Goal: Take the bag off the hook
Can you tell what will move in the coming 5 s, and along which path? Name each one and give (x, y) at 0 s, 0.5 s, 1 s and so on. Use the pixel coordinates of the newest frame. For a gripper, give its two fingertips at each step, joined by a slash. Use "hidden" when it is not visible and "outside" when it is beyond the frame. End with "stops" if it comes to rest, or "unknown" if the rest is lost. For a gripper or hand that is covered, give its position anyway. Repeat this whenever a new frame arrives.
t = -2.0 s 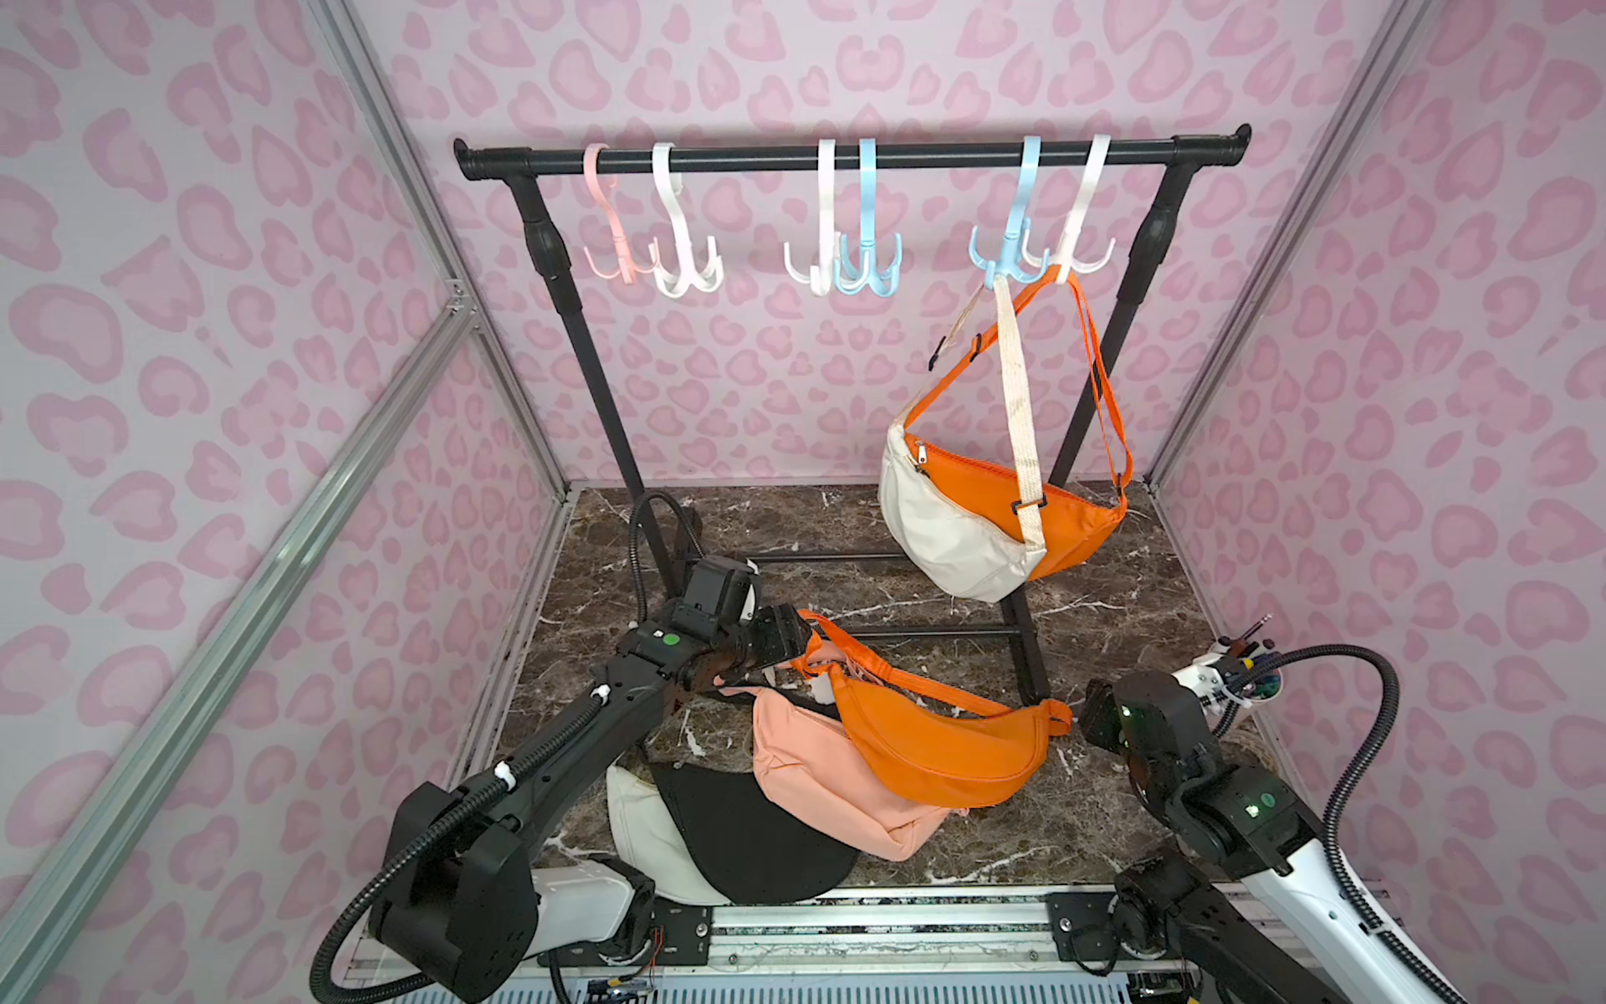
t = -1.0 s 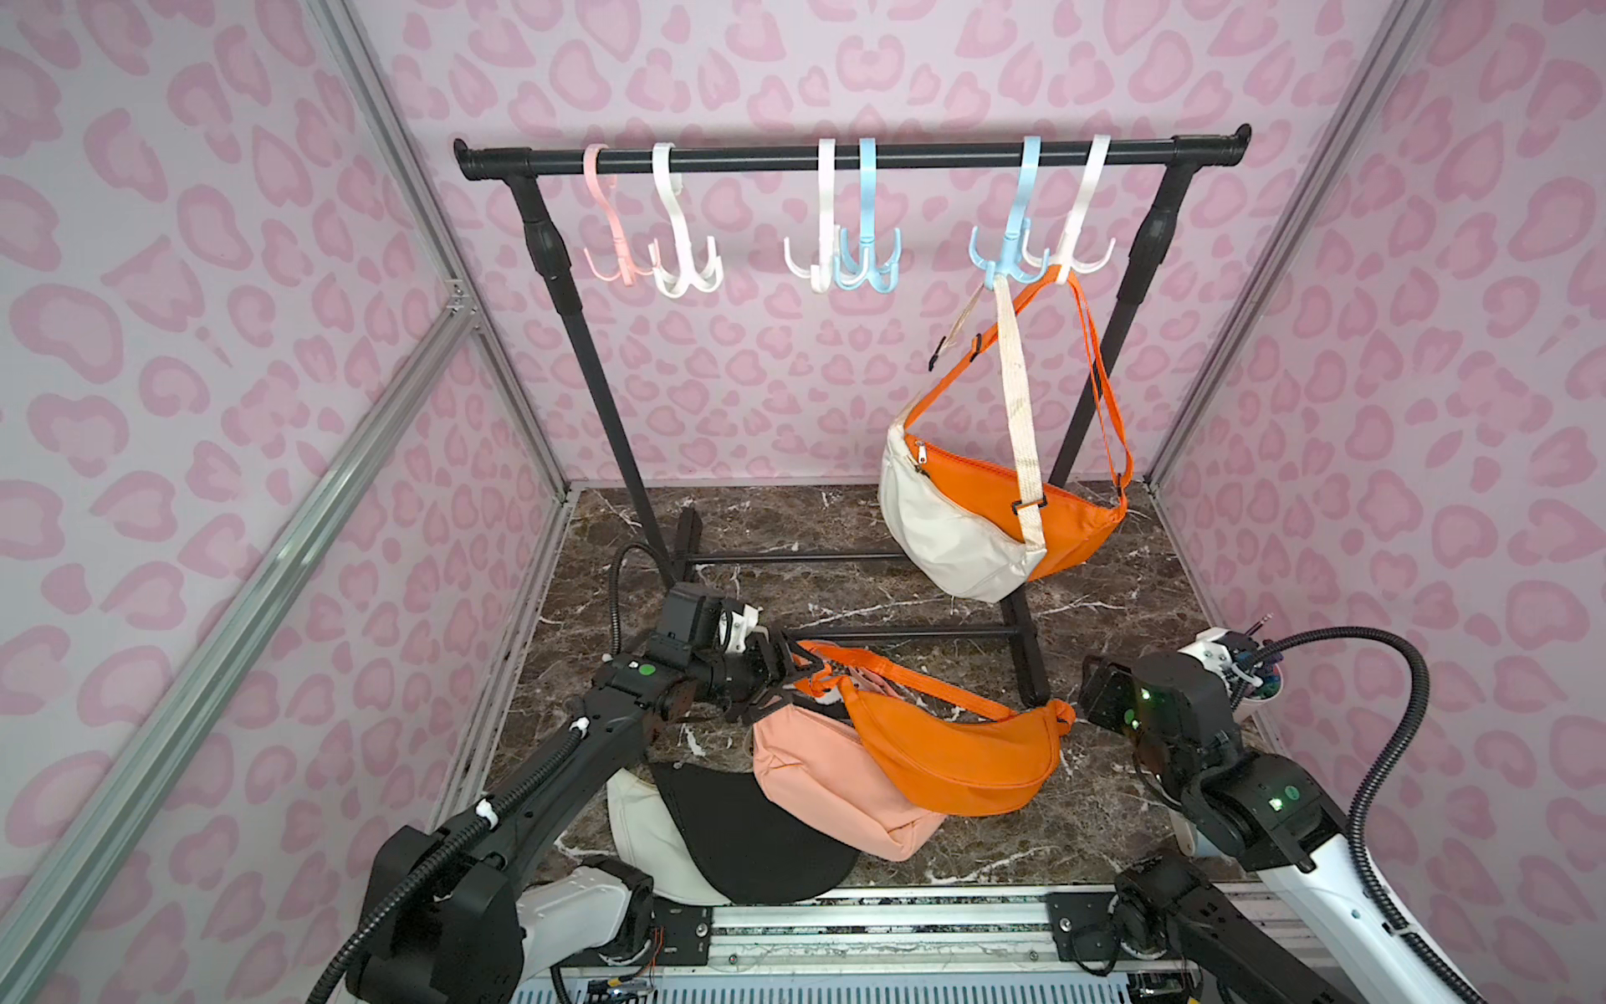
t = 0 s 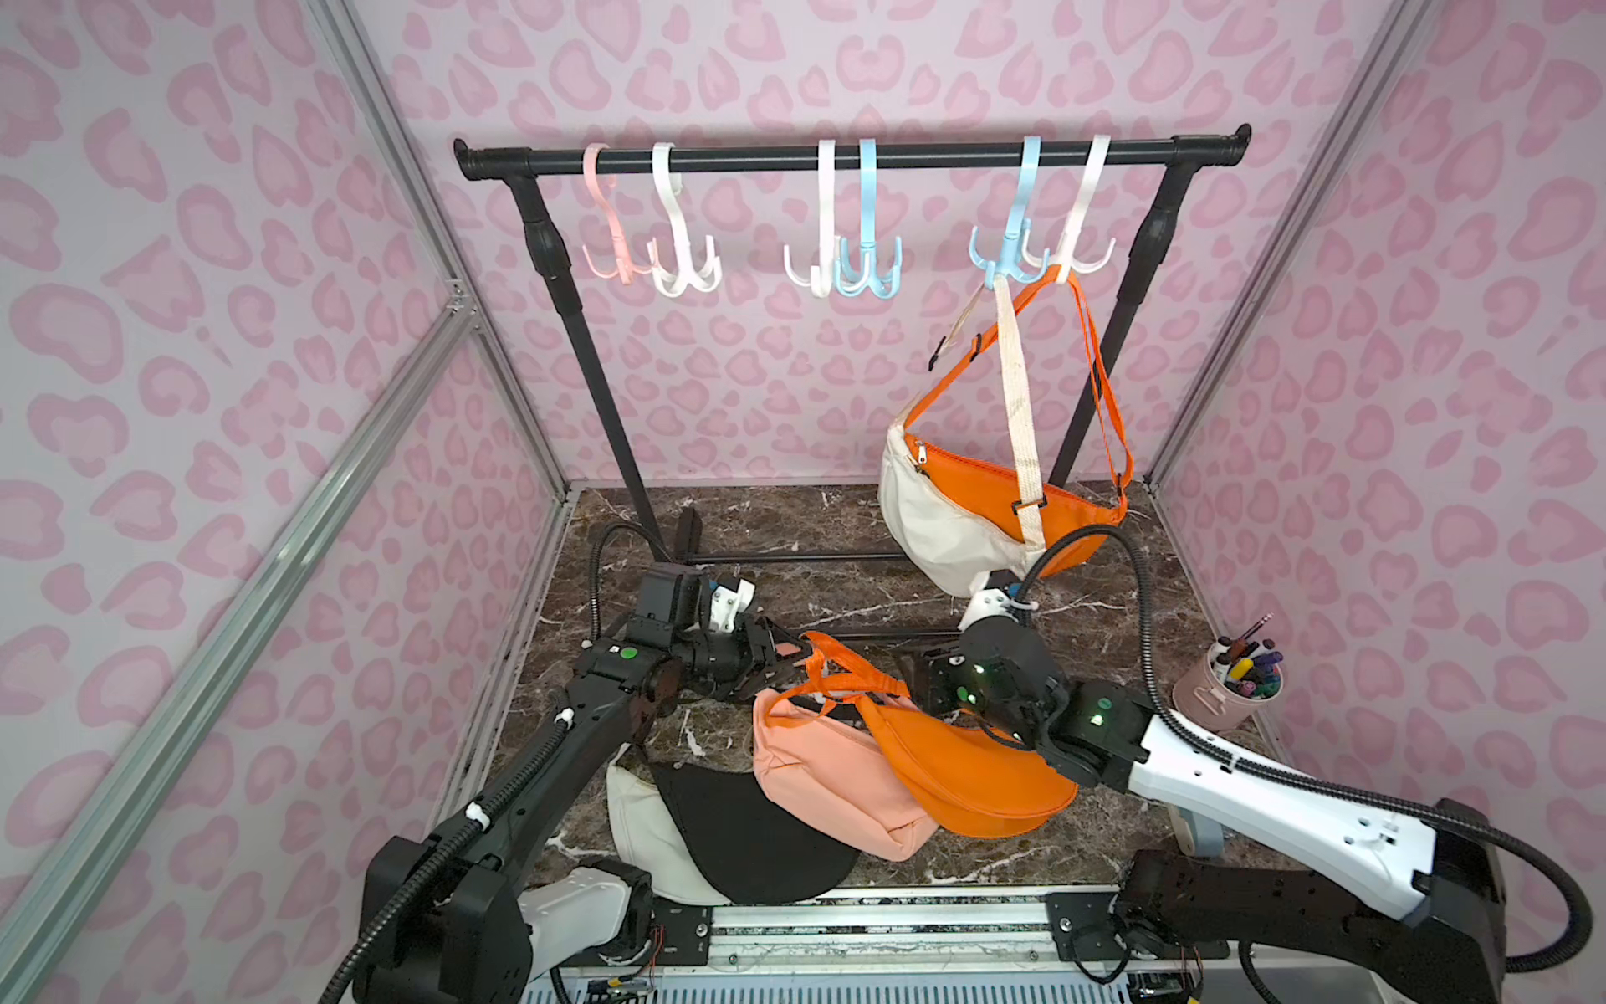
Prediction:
robot's left gripper: (794, 668)/(810, 650) (787, 662)/(805, 644) (759, 636)/(782, 616) (754, 548)/(787, 541) (800, 466)/(838, 472) (828, 429)/(865, 440) (847, 397)/(884, 411) (894, 367)/(927, 387) (913, 369)/(935, 383) (921, 365)/(931, 371) (918, 352)/(919, 353)
robot's right gripper: (891, 656)/(922, 649) (795, 668)/(799, 667) (800, 665)/(815, 660) (916, 575)/(933, 573) (1048, 534)/(1068, 537) (1050, 525)/(1073, 527) (1045, 502)/(1069, 501) (1029, 483)/(1056, 481) (1004, 468)/(1025, 466) (1008, 458)/(1009, 458) (1025, 434)/(1026, 434)

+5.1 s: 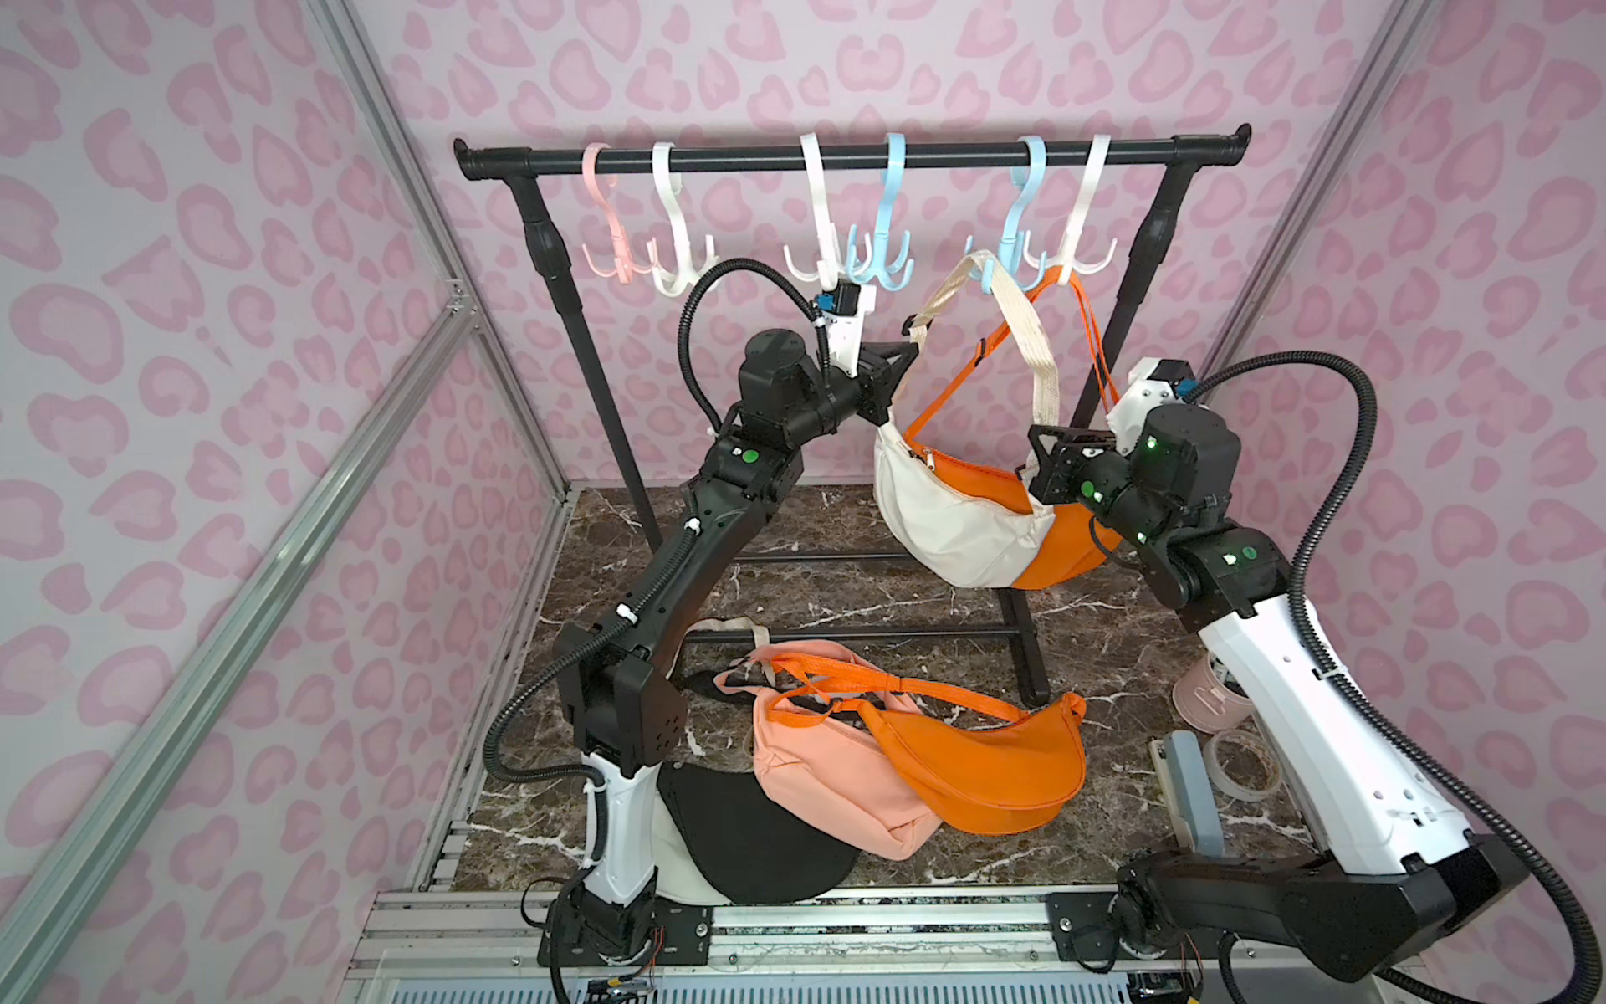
cream sling bag: (959, 507) (961, 494) (976, 527) (974, 551) (981, 621) (1011, 692) (1007, 714) (1003, 735) stops
white plastic hook: (823, 228) (778, 218) (760, 233) stops
blue plastic hook: (883, 228) (906, 233) stops
robot's left gripper: (917, 347)/(918, 347) (913, 333)/(914, 333) (919, 382)/(920, 382) (901, 411)/(902, 411) (889, 476)/(889, 476) (881, 573)/(882, 573) (892, 604)/(893, 604) (897, 628)/(898, 628) (871, 631)/(908, 630) (865, 625)/(902, 625) (855, 603)/(893, 606)
robot's right gripper: (1028, 429)/(1028, 429) (1043, 411)/(1044, 411) (1049, 434)/(1049, 434) (1057, 464)/(1057, 464) (1088, 527)/(1088, 527) (1157, 608)/(1158, 609) (1093, 665)/(1094, 665) (1093, 678)/(1094, 678) (1077, 670)/(1112, 686) (1085, 663)/(1122, 679) (1090, 650)/(1127, 666)

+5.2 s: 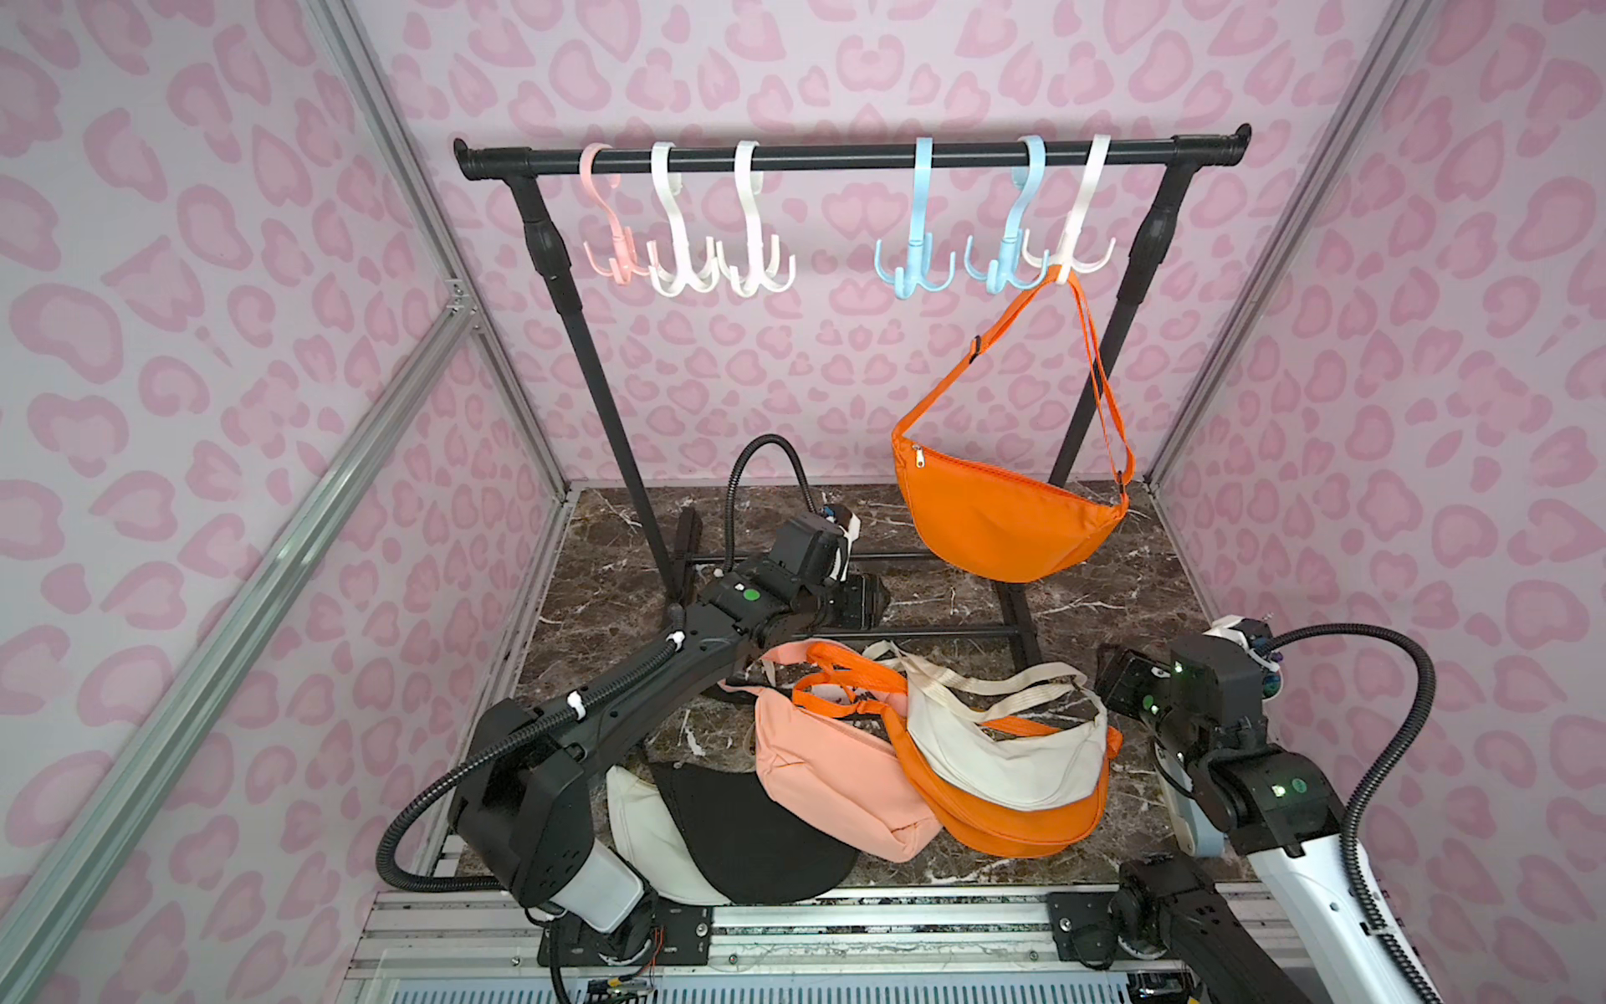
robot's left gripper: (852, 595)/(889, 598) (854, 551)/(893, 563) (884, 484)/(922, 509) (907, 436)/(945, 465) (912, 387)/(952, 412) (922, 381)/(958, 403) (923, 371)/(958, 392) (933, 361)/(955, 375) (950, 354)/(951, 355) (939, 335)/(940, 335) (934, 318)/(935, 318)
robot's right gripper: (1098, 646)/(1135, 662) (1138, 623)/(1182, 637) (1150, 572)/(1196, 577) (1118, 512)/(1168, 511) (1104, 452)/(1157, 449) (1100, 452)/(1142, 447) (1095, 450)/(1130, 446) (1101, 446)/(1114, 444) (1111, 445)/(1112, 445) (1139, 423)/(1140, 423) (1173, 397)/(1174, 397)

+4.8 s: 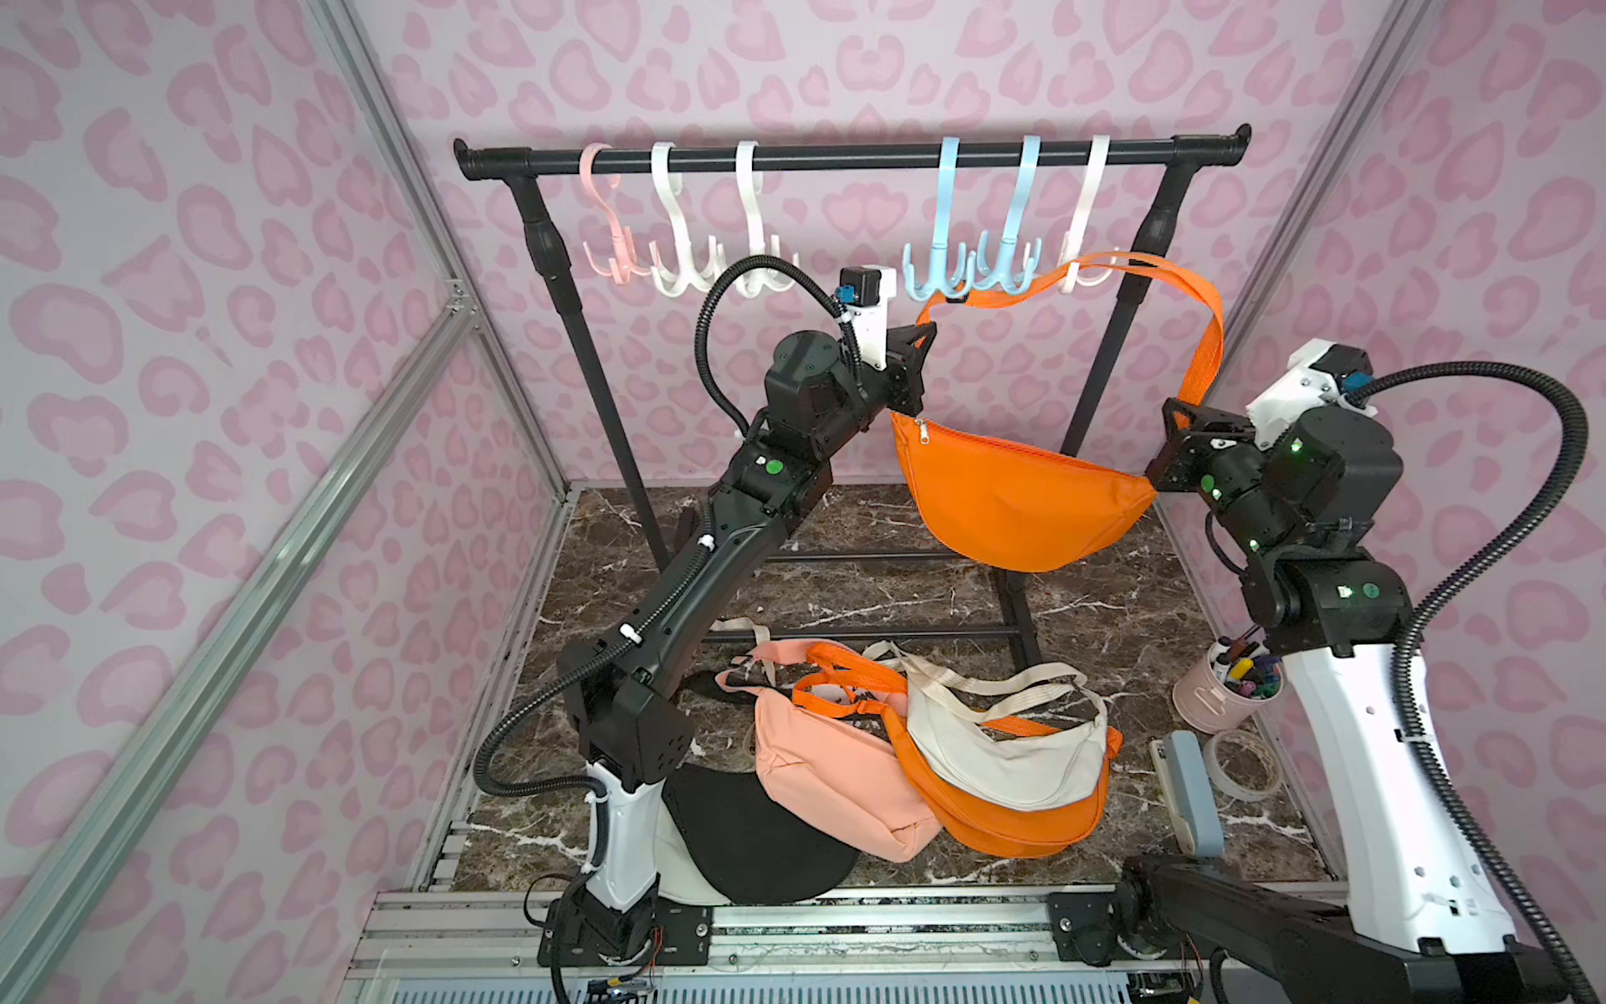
orange sling bag: (1024, 484) (1031, 479) (1031, 484) (1027, 457) (1023, 429) (1019, 419) (1044, 560) (1074, 713) (1077, 743) stops
robot's left gripper: (935, 326)/(936, 327) (923, 304)/(925, 305) (913, 305)/(914, 305) (923, 283)/(924, 283) (925, 261)/(926, 261) (910, 240)/(911, 240) (921, 409)/(922, 409) (980, 579)/(981, 580) (989, 618)/(990, 619) (990, 618)/(991, 618) (988, 601)/(989, 601)
robot's right gripper: (1163, 401)/(1164, 401) (1189, 394)/(1189, 394) (1211, 389)/(1211, 389) (1200, 359)/(1200, 359) (1196, 294)/(1197, 295) (1187, 297)/(1187, 297) (1213, 452)/(1213, 452) (1264, 606)/(1264, 606) (1243, 652)/(1244, 652) (1222, 653)/(1223, 653) (1212, 642)/(1212, 642)

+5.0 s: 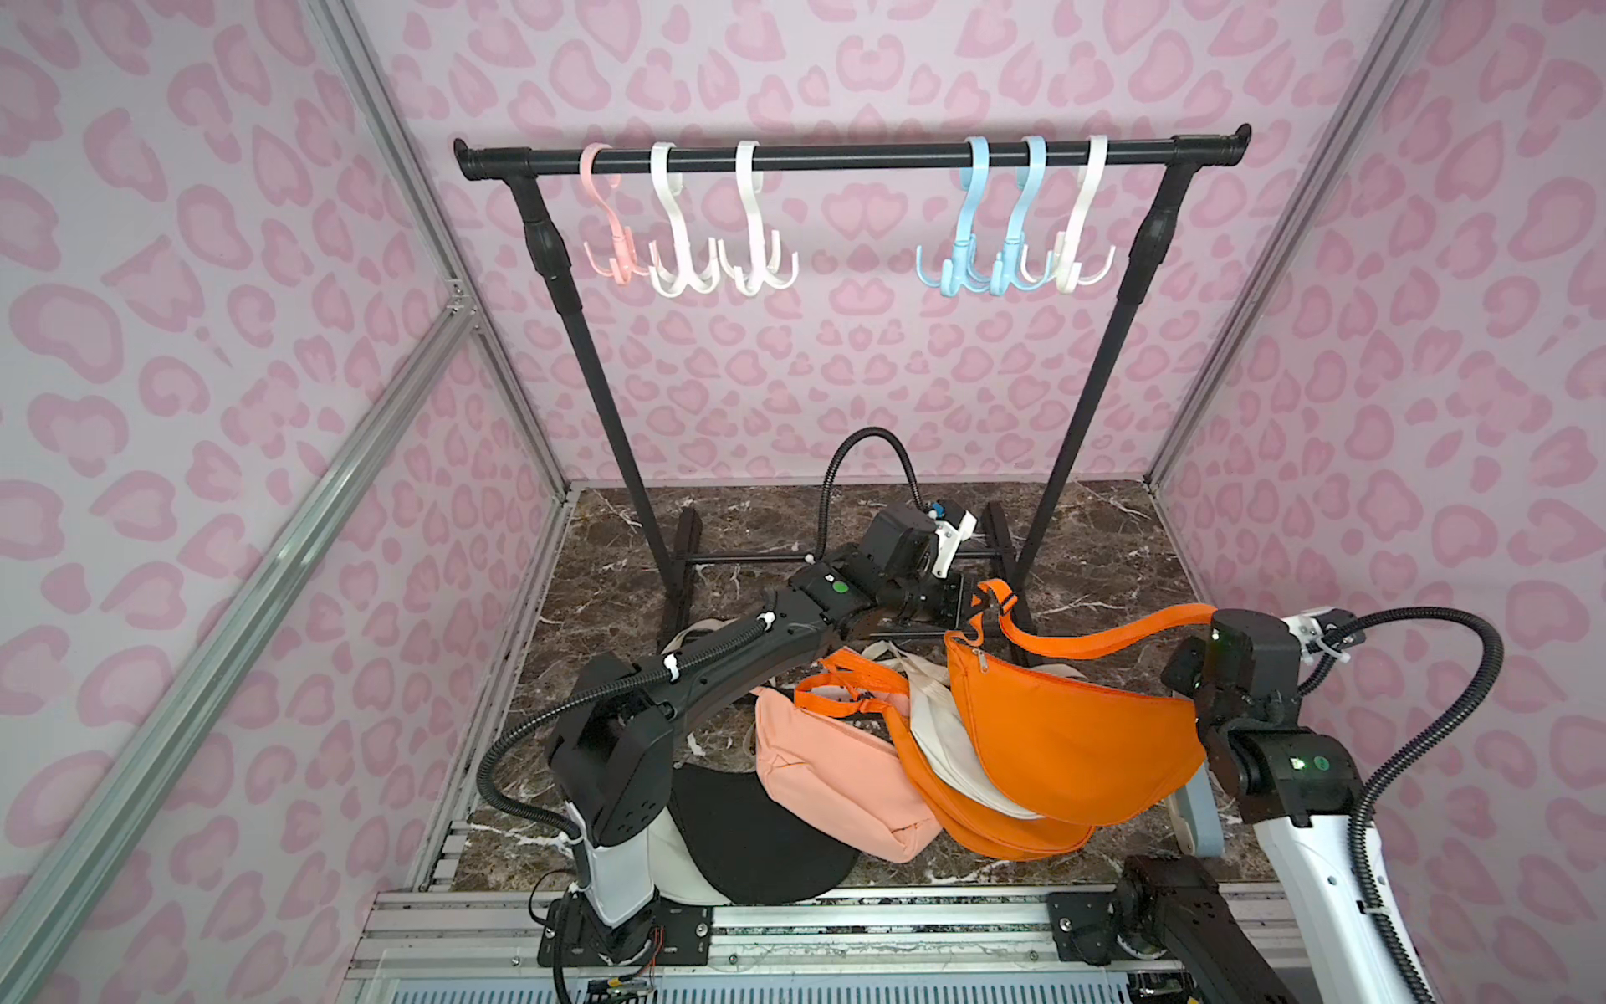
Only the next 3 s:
orange sling bag: (1069, 733) (1067, 728) (1059, 708) (1056, 700) (1037, 701) stops
robot's left gripper: (988, 601)/(989, 601) (988, 601)/(989, 602) (968, 594)/(1001, 599) (807, 538)/(851, 544) (578, 635)/(624, 614) (607, 649)/(653, 638) (610, 618)/(659, 609)
robot's right gripper: (1212, 642)/(1212, 642) (1198, 638)/(1199, 638) (1178, 624)/(1209, 637) (1157, 582)/(1199, 597) (1073, 618)/(1115, 621) (1084, 634)/(1123, 641) (1064, 606)/(1125, 614)

